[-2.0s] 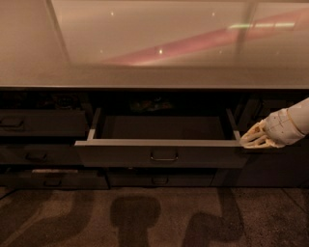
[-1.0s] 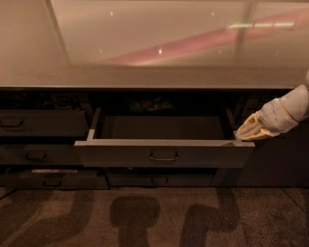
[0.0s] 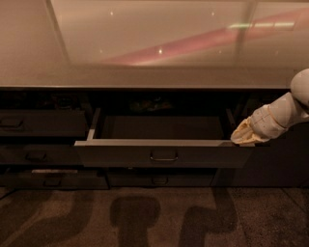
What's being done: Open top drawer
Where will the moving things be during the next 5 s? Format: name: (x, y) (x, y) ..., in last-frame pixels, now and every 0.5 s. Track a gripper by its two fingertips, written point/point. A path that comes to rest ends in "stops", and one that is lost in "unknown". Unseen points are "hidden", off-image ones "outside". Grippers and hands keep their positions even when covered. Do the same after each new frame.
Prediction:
robot gripper: (231, 138)/(234, 142) (231, 139)/(234, 143) (231, 139)/(234, 144) (232, 139)/(235, 144) (232, 137)/(235, 143) (230, 135)/(233, 139) (228, 133)/(231, 138) (226, 136)/(229, 140) (224, 138)/(226, 142) (223, 139)/(226, 143) (223, 140)/(226, 144)

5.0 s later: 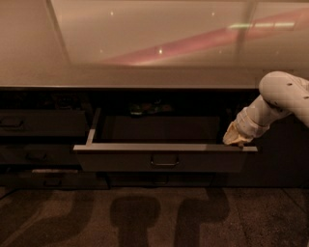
gray drawer with metal handle: (164, 130) (164, 134) (165, 144) (165, 148) (165, 149) (165, 150) (165, 150) (165, 150) (165, 155) (166, 163) (166, 174)
green snack bag: (151, 104) (150, 108) (150, 117) (149, 120) (149, 121) (149, 121) (149, 121) (149, 121) (149, 125) (149, 133) (149, 141)
robot gripper: (223, 140)/(226, 144) (221, 133)/(229, 149) (219, 121)/(238, 164) (230, 117)/(243, 164) (231, 119)/(246, 167) (226, 118)/(242, 165) (210, 111)/(226, 156) (208, 115)/(225, 161) (207, 130)/(227, 177) (209, 144)/(232, 194) (216, 153)/(242, 208)

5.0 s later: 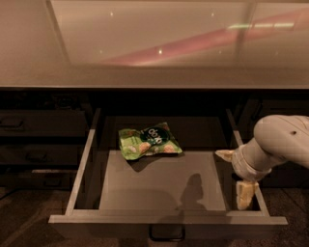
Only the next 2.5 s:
robot gripper: (216, 153)/(242, 208) (222, 162)/(248, 216) (224, 165)/(251, 219) stops

